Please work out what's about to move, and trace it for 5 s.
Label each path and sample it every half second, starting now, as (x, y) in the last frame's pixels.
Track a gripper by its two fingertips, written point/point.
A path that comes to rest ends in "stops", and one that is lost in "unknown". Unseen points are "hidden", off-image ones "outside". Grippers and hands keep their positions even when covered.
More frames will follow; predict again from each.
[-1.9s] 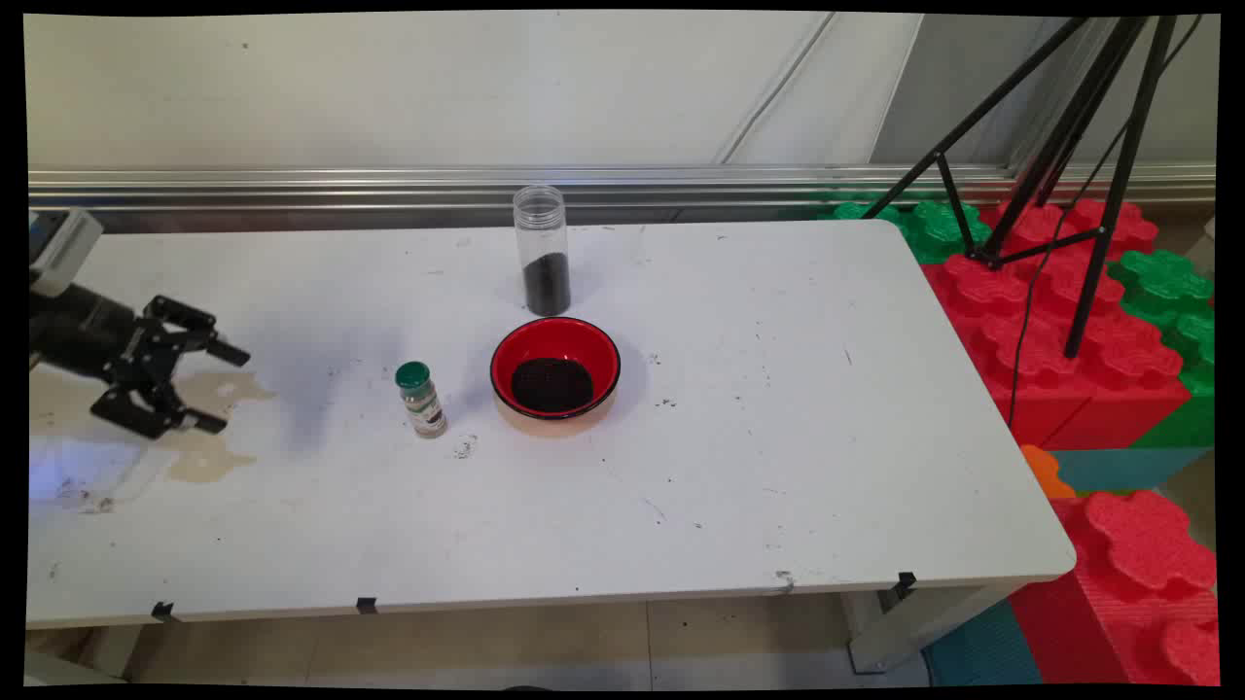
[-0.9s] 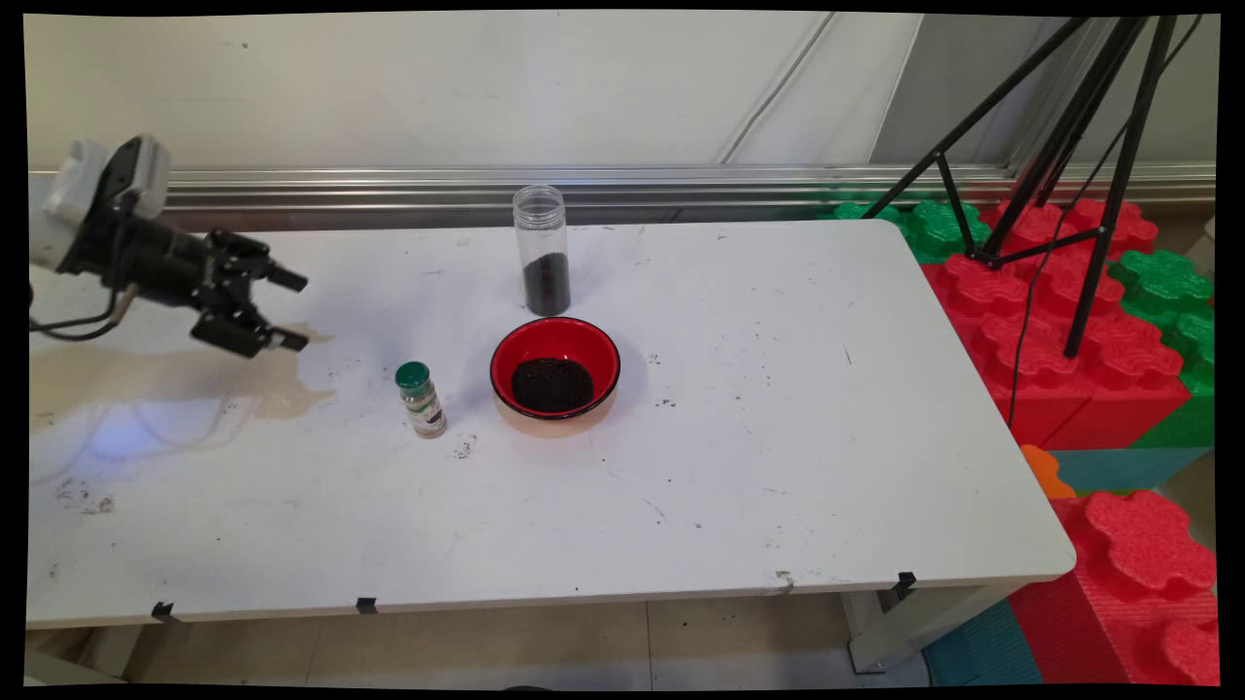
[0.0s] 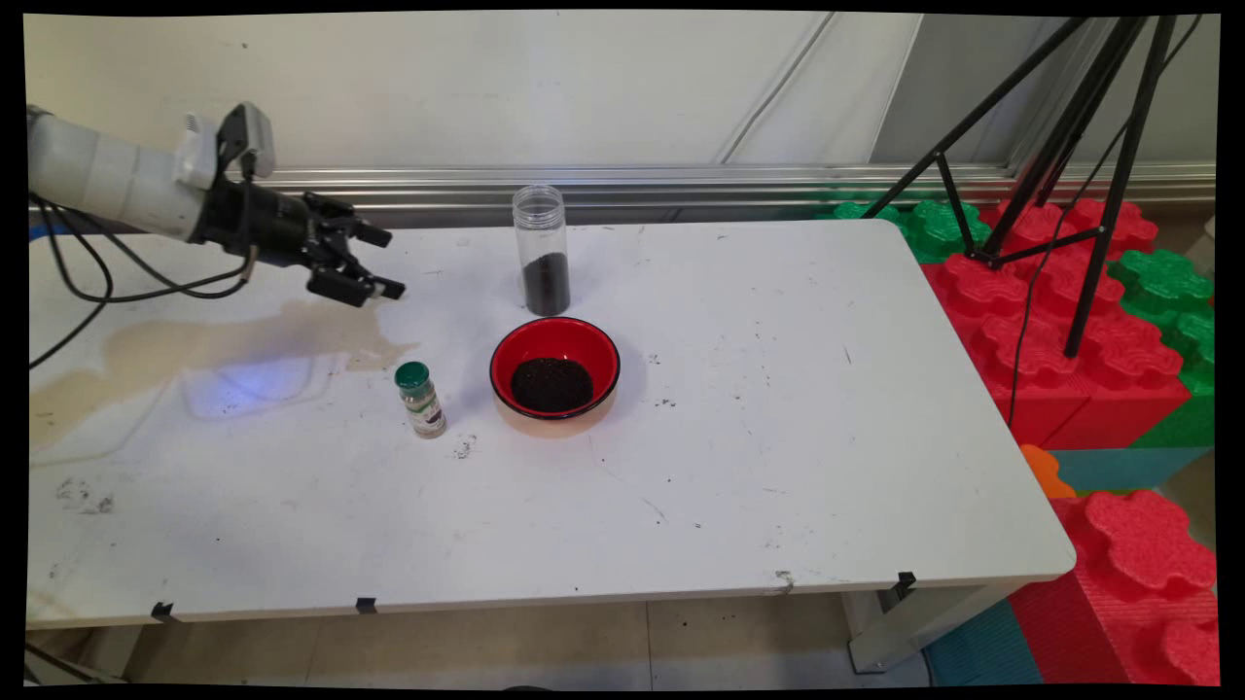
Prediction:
black robot gripper: (387, 239)/(401, 292) (425, 246)/(437, 295) (463, 247)/(474, 295) (500, 247)/(511, 294) (537, 247)/(549, 294) (545, 248)/(556, 288) (553, 248)/(563, 282) (558, 246)/(568, 277) (557, 242)/(565, 276) (552, 246)/(554, 289) (549, 252)/(544, 308)

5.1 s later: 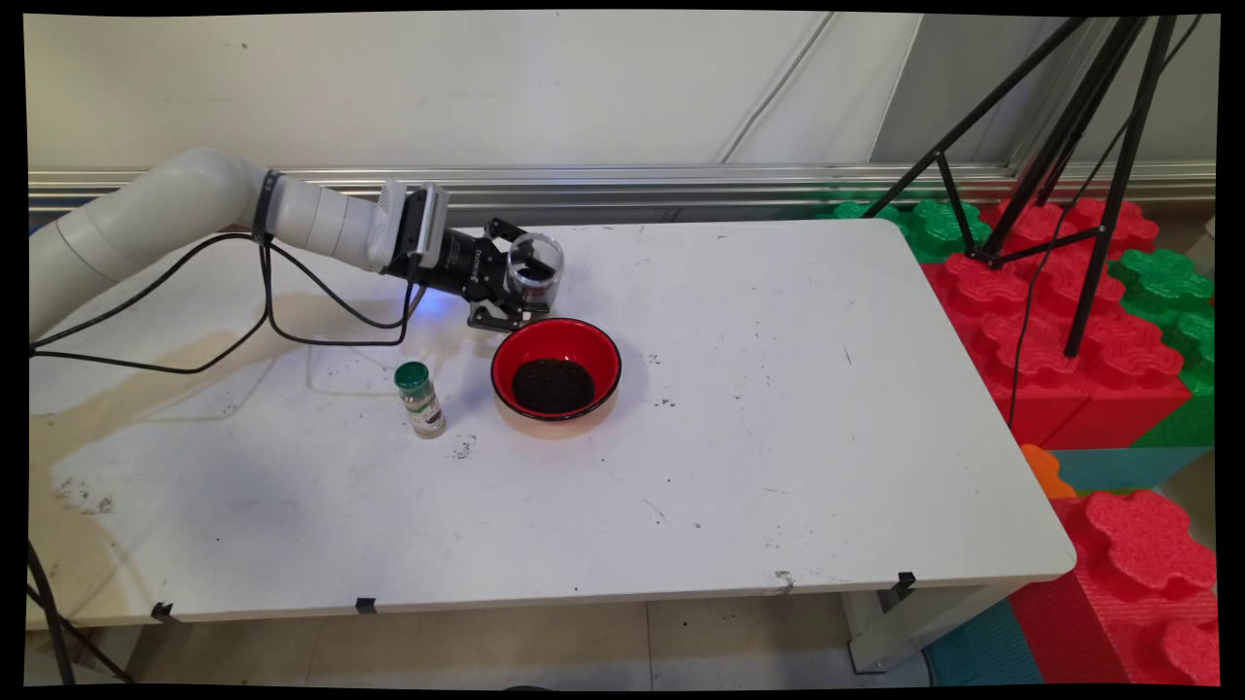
clear jar of dark granules: (535, 274) (533, 281) (537, 278) (537, 274) (539, 274) (543, 273) (548, 272) (555, 270) (561, 262) (567, 256) (572, 251)
black robot gripper: (549, 253)/(543, 311) (550, 260)/(543, 317) (554, 255)/(543, 309) (564, 259)/(545, 299) (568, 259)/(547, 288) (573, 257)/(551, 279) (579, 255)/(556, 270) (588, 253)/(565, 260) (594, 249)/(575, 245) (602, 245)/(579, 237) (609, 241)/(584, 229)

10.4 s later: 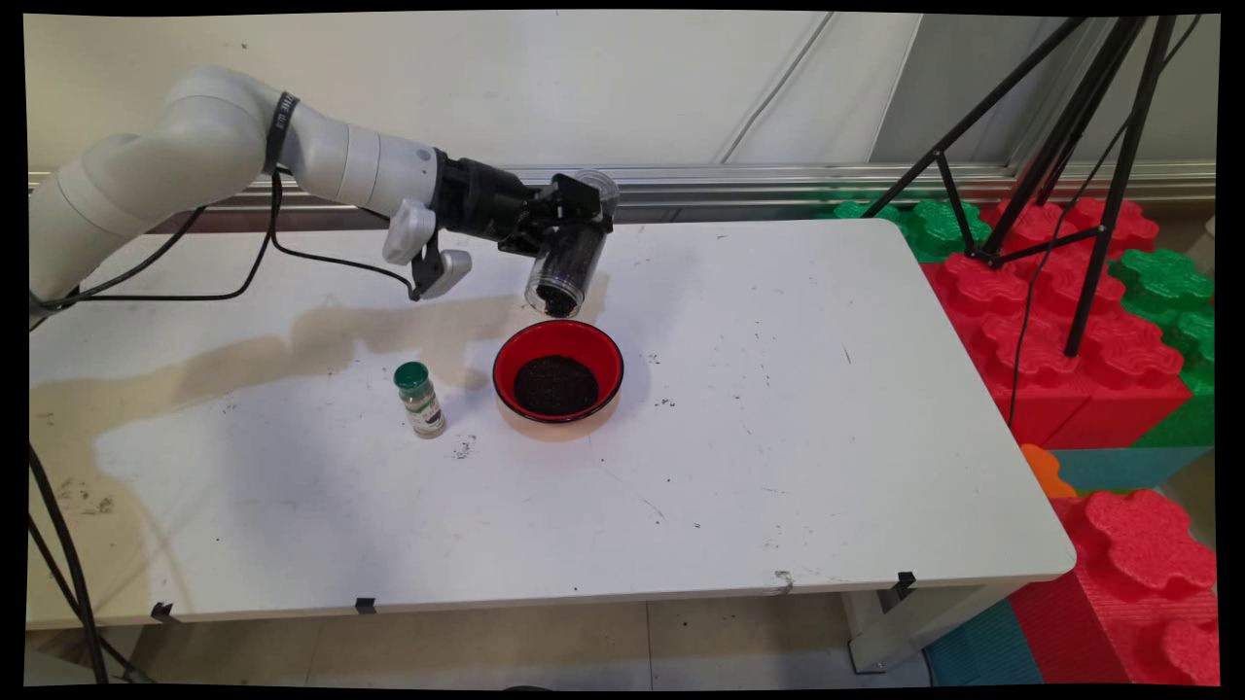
clear jar of dark granules: (572, 243) (568, 224) (565, 206) (561, 190) (553, 184) (545, 179) (541, 186) (542, 202) (543, 216) (545, 228) (546, 239)
black robot gripper: (609, 226)/(580, 226) (600, 205)/(571, 223) (591, 184)/(563, 221) (581, 168)/(556, 219) (569, 172)/(556, 217) (556, 175)/(556, 215) (551, 186)/(558, 222) (551, 202)/(562, 238) (551, 217)/(564, 251) (553, 229)/(565, 263) (555, 241)/(566, 274)

